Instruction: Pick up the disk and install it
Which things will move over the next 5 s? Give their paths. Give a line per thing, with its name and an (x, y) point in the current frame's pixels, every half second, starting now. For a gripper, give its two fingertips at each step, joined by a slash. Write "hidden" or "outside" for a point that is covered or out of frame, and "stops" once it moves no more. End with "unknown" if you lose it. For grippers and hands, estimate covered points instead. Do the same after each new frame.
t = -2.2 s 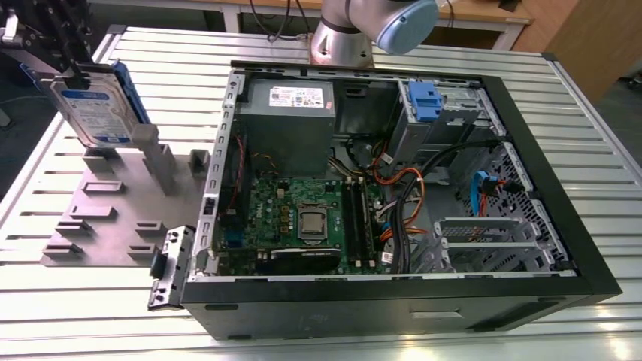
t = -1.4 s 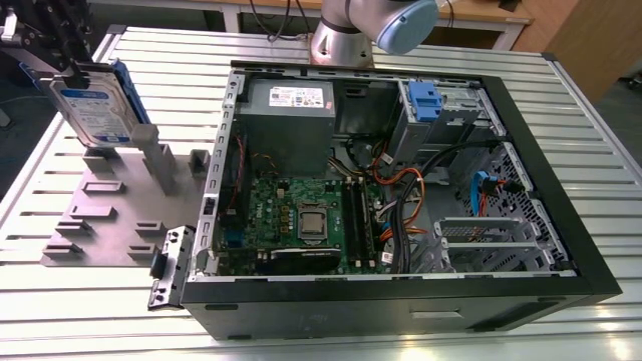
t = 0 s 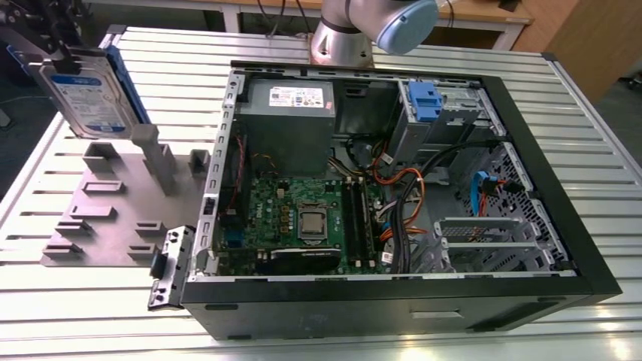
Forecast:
hard disk in blue caddy: (89, 93) (84, 82) (78, 71) (72, 60) (66, 48) (61, 38) (57, 30) (57, 30) (57, 29) (60, 29) (65, 29)
black robot gripper: (67, 70)/(72, 61) (58, 56)/(64, 47) (49, 42)/(55, 33) (40, 28)/(46, 19) (31, 13)/(37, 5) outside outside outside outside outside outside

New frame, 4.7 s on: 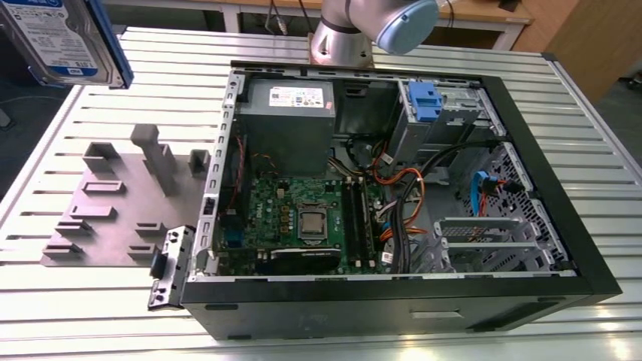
hard disk in blue caddy: (61, 29) (67, 29) (73, 29) (79, 29) (86, 29) (92, 29) (94, 29) (96, 29) stops

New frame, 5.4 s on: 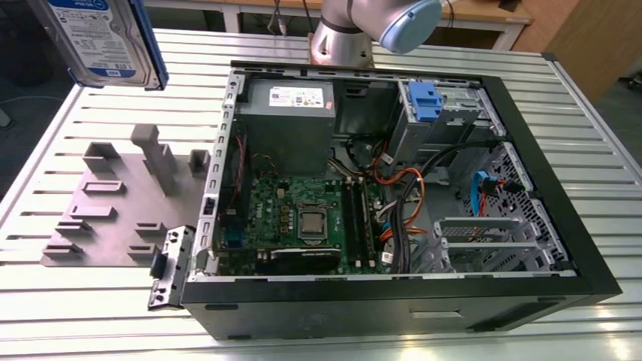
hard disk in blue caddy: (101, 29) (102, 29) (103, 29) (104, 29) (105, 29) (106, 29) (108, 29) (109, 29) (112, 29) (119, 29) (125, 29)

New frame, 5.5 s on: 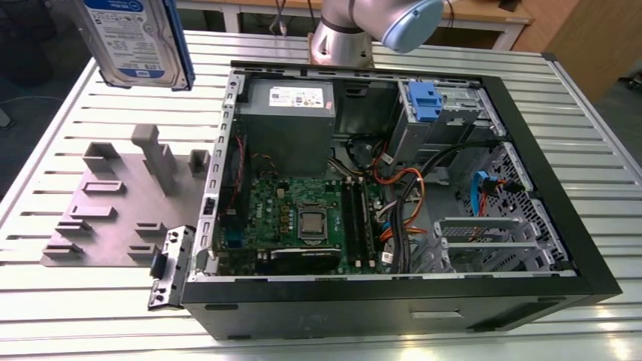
hard disk in blue caddy: (132, 29) (144, 29) (154, 29) (163, 29) (171, 28) (180, 28) (186, 28) (192, 28) (199, 28) (206, 27) (213, 27)

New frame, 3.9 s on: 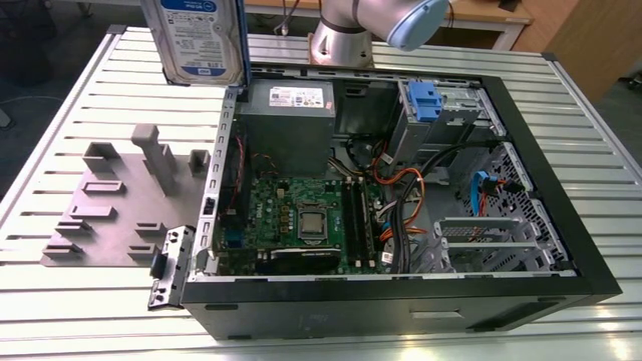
hard disk in blue caddy: (198, 28) (205, 27) (212, 27) (219, 27) (227, 27) (234, 27) (241, 26) (247, 26) (253, 26) (258, 25) (263, 25)

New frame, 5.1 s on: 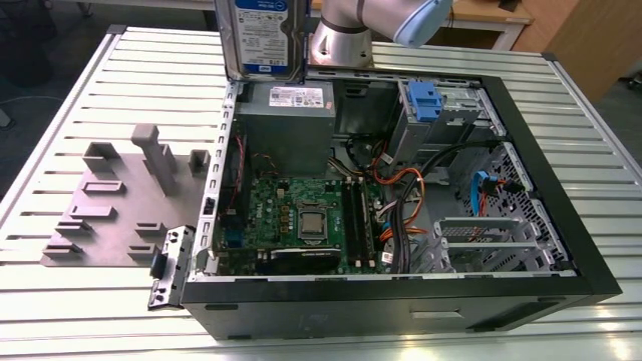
hard disk in blue caddy: (264, 25) (269, 25) (274, 25) (278, 25) (282, 24) (286, 24) (290, 24) (295, 24) (302, 24) (309, 24) (315, 24)

